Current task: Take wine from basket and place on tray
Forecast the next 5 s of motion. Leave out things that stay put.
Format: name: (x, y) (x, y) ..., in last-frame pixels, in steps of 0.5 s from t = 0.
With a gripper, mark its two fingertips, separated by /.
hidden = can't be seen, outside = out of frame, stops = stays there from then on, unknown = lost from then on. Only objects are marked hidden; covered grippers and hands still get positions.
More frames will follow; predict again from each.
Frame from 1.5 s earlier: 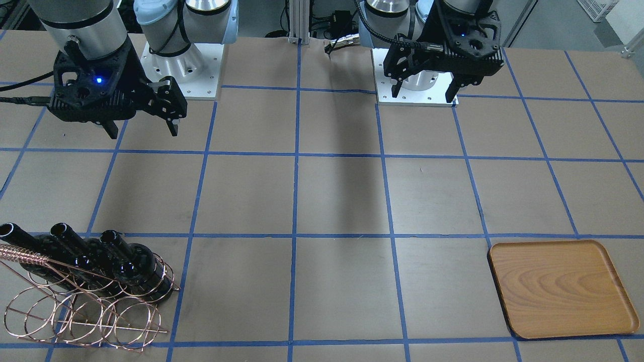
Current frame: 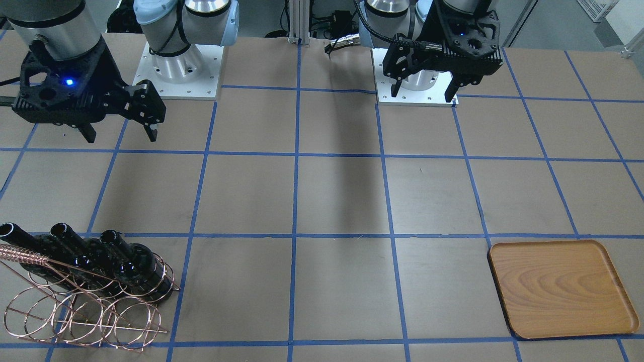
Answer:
dark wine bottle: (93, 260) (93, 260) (93, 260) (93, 260) (93, 260) (93, 260) (93, 260) (93, 260) (96, 236) (100, 203) (104, 169)
robot's right gripper: (153, 139)/(96, 140) (107, 159)/(48, 160) (92, 206)/(35, 209) (81, 233)/(34, 237) (79, 240)/(44, 243) (84, 240)/(52, 243) (83, 243)/(64, 245) (80, 242)/(60, 244) (65, 228)/(44, 230) (60, 162)/(37, 164) (86, 122)/(64, 123)

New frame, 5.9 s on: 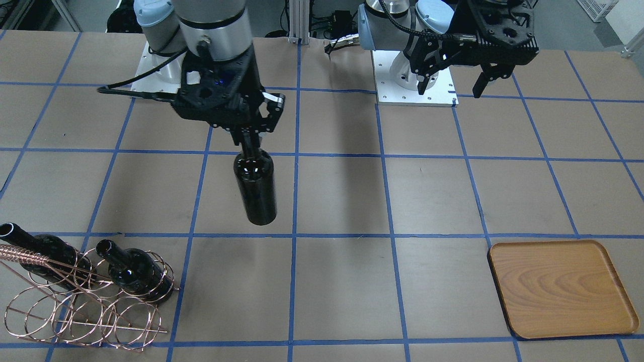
dark wine bottle: (256, 183) (276, 181) (297, 178) (312, 175) stops
robot's left gripper: (473, 96)/(422, 94) (479, 96)/(428, 95) (481, 96)/(430, 95) (482, 96)/(430, 95) (482, 96)/(430, 95) (475, 100)/(424, 99) (423, 111)/(374, 112) (363, 126)/(316, 127) (345, 137)/(301, 138) (340, 151)/(298, 152) (337, 154)/(299, 155)
robot's right gripper: (255, 143)/(237, 142) (306, 152)/(290, 150) (321, 150)/(306, 148) (321, 148)/(307, 146) (332, 144)/(298, 139) (291, 153)/(243, 147) (191, 166)/(137, 162) (159, 168)/(103, 166) (157, 164)/(101, 162) (155, 163)/(99, 161) (158, 160)/(103, 157)

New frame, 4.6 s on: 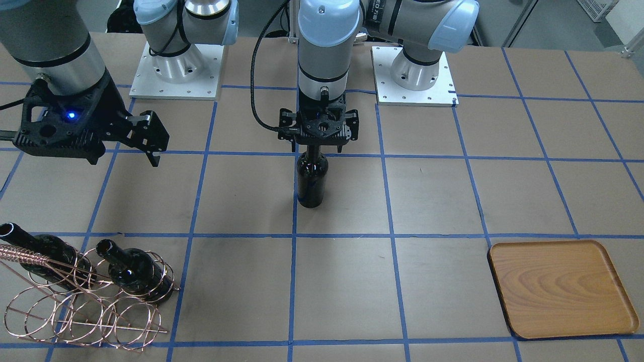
dark wine bottle: (312, 175) (312, 175) (311, 174) (350, 181) (431, 199) (512, 216) (554, 232) (579, 246) (600, 258) stops
robot's left gripper: (339, 152)/(298, 153) (336, 155)/(300, 156) (320, 155)/(306, 155) (341, 153)/(325, 152) (445, 175)/(428, 174) (558, 190)/(541, 189) (629, 214)/(612, 213) outside/(639, 232) outside/(637, 238) outside/(634, 234) outside/(628, 196)

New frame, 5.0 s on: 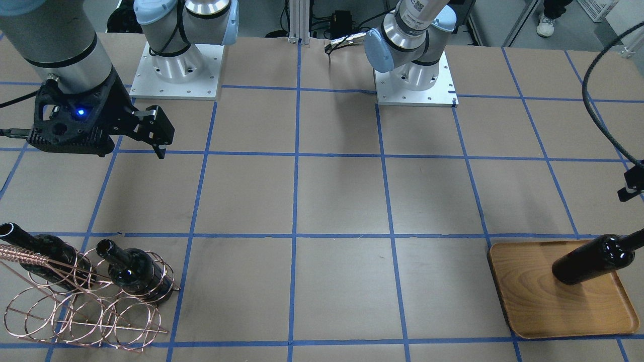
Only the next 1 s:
robot's left gripper: outside/(626, 193) (570, 158)/(523, 150) (474, 121)/(418, 113)

